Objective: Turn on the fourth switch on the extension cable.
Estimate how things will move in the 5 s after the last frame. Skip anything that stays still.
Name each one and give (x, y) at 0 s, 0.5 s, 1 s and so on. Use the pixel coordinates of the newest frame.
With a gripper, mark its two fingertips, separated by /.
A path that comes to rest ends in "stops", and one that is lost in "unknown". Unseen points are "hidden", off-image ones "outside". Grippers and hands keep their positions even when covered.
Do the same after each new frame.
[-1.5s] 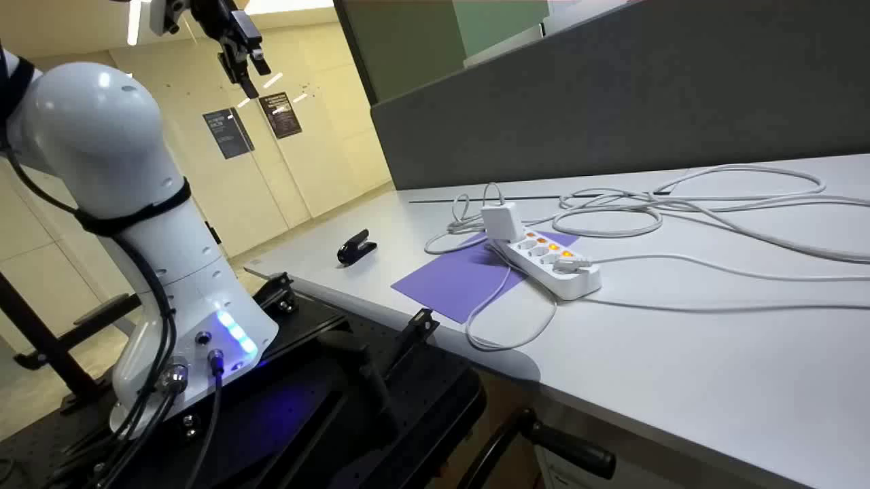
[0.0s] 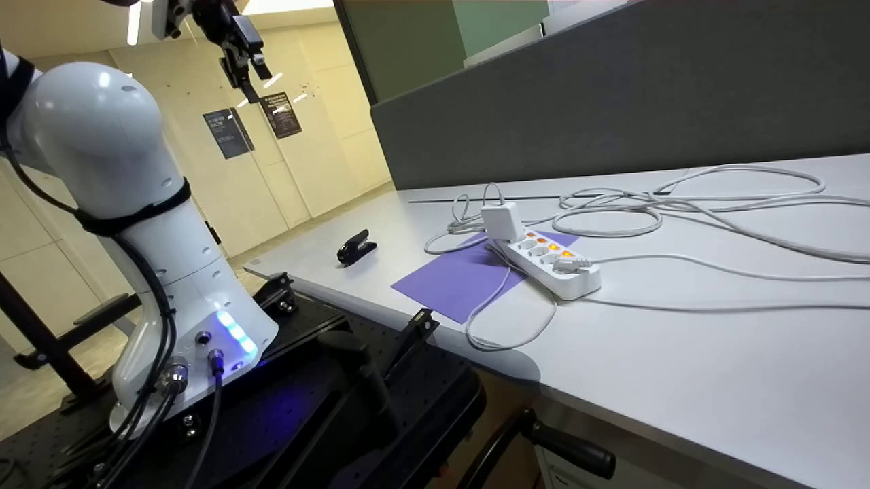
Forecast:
gripper: (268, 79)/(257, 100) (290, 94)/(279, 111) (307, 91)/(299, 106) (357, 105)/(350, 111) (378, 130)/(367, 133) (404, 133)/(393, 132) (458, 149)/(445, 144) (487, 156)/(465, 152) (495, 160)/(473, 156) (511, 195)/(490, 189) (531, 209)/(522, 206)

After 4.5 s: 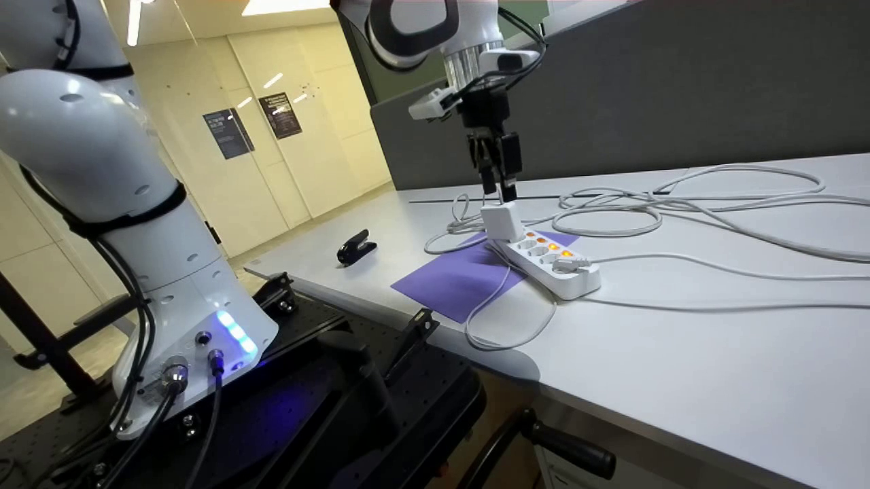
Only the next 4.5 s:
gripper: (512, 197)/(492, 191) (532, 209)/(524, 206) (537, 206)/(537, 206) (542, 209)/(542, 209) (550, 224)/(550, 224) (550, 231)/(550, 231) (546, 235)/(546, 235) stops

